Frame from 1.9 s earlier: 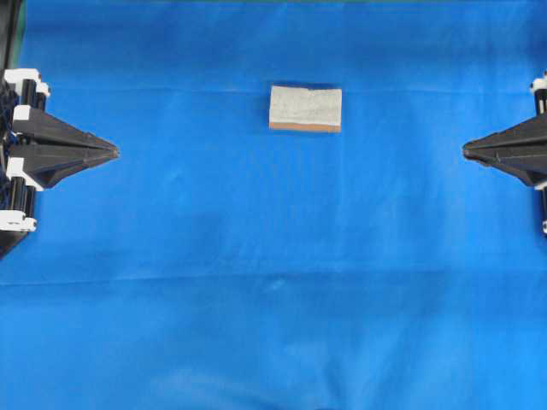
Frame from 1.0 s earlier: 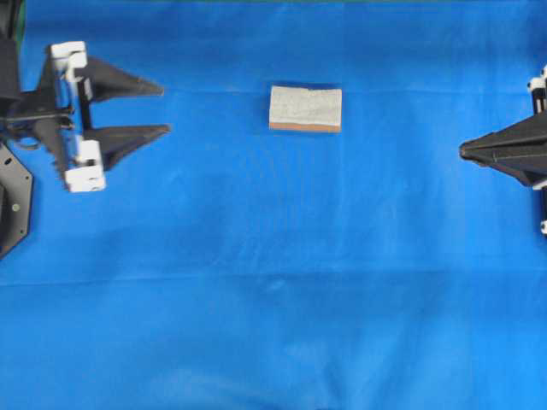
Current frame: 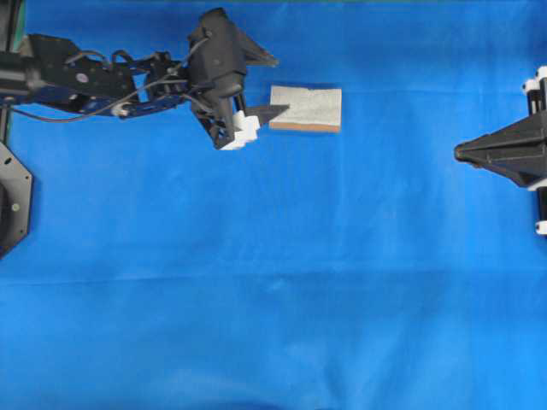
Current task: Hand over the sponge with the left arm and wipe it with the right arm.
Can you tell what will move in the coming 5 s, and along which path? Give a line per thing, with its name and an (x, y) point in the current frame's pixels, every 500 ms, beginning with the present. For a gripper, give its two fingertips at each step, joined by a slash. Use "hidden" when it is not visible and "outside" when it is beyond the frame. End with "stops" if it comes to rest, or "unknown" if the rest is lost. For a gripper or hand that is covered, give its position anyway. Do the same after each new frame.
grey and orange sponge: (305, 108) (305, 108) (305, 108) (298, 106) (295, 116) (298, 157) (295, 176) (293, 188) stops
robot's left gripper: (278, 56)/(293, 114) (292, 74)/(304, 127) (290, 84)/(302, 135) (288, 101)/(294, 128) (285, 89)/(291, 119) (291, 151)/(293, 185) (288, 170)/(290, 204) stops
robot's right gripper: (466, 162)/(464, 143) (461, 162)/(460, 143) (460, 158)/(459, 139) (460, 158)/(459, 139) (460, 158)/(458, 139) (458, 158)/(457, 140) (441, 157)/(440, 139) (391, 171)/(389, 134) (335, 199)/(335, 132) (303, 218)/(307, 157) (296, 219)/(300, 160)

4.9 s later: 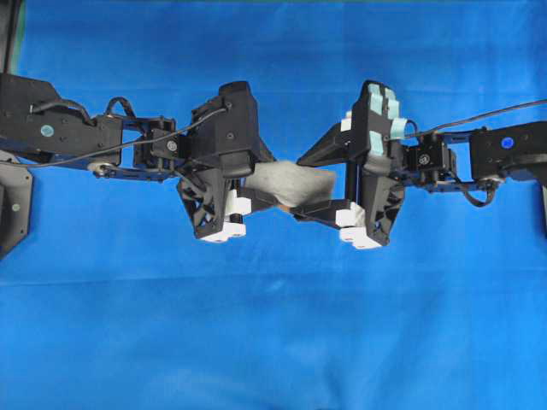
grey and orange sponge: (290, 188) (289, 189) (293, 189) (309, 193) (307, 203) (300, 211) (300, 181) (297, 187) (297, 222) (299, 199) (302, 167)
robot's left gripper: (286, 170)/(287, 204) (286, 171)/(287, 203) (282, 163)/(284, 216) (234, 152)/(235, 210) (223, 148)/(222, 207) stops
robot's right gripper: (296, 219)/(300, 159) (296, 210)/(299, 166) (300, 207)/(302, 171) (324, 214)/(326, 177) (313, 223)/(314, 188) (305, 231)/(308, 199) (304, 194)/(310, 167) (304, 197)/(310, 170) (303, 256)/(305, 228) (307, 183)/(313, 157) (305, 205)/(310, 180)

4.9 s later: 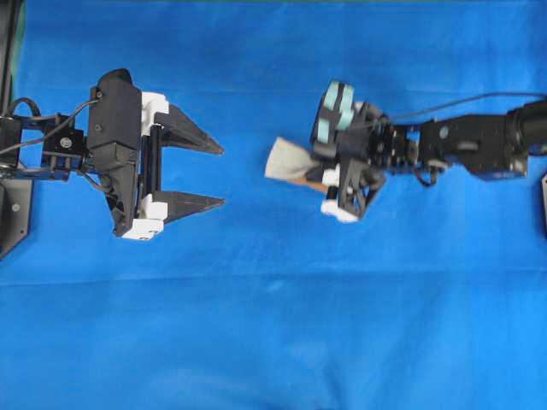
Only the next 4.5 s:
grey and orange sponge: (302, 166) (301, 174) (300, 182) (298, 187) stops
robot's left gripper: (223, 149)/(223, 208) (223, 149)/(223, 207) (223, 157)/(221, 216) (223, 157)/(221, 216) (224, 157)/(222, 216) (224, 157)/(222, 216) (223, 157)/(221, 217) (223, 157)/(221, 217) (201, 151)/(197, 212) (128, 136)/(120, 201)
robot's right gripper: (307, 186)/(313, 161) (299, 263)/(301, 236) (302, 222)/(307, 196) (307, 199)/(312, 175) (303, 218)/(310, 174) (297, 221)/(303, 169) (297, 216)/(304, 162) (306, 206)/(312, 145) (361, 202)/(363, 136) (454, 191)/(452, 120)

